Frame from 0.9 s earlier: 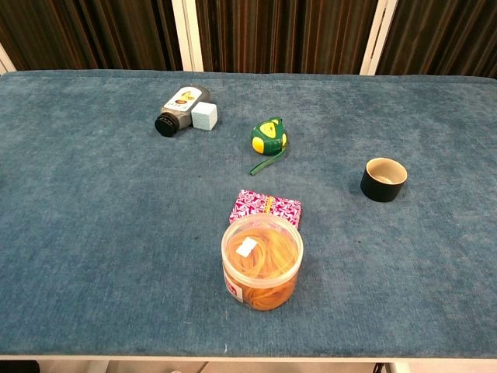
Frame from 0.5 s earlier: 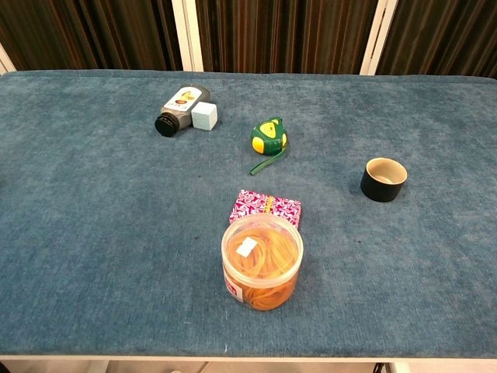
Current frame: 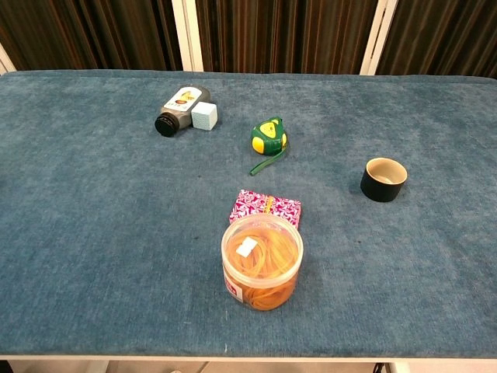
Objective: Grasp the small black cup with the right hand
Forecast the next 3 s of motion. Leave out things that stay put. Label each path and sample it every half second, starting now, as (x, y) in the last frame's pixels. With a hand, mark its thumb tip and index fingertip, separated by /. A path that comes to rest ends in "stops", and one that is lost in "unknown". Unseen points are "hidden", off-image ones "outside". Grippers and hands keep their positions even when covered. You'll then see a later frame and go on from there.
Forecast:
small black cup: (384, 180) (384, 180) (384, 180) (381, 177) (381, 176) (383, 162) hidden
right robot hand: outside (477, 192)/(447, 107) (408, 201)/(382, 141) (385, 193)/(369, 156) (373, 195)/(358, 162) (372, 181)/(362, 152) outside

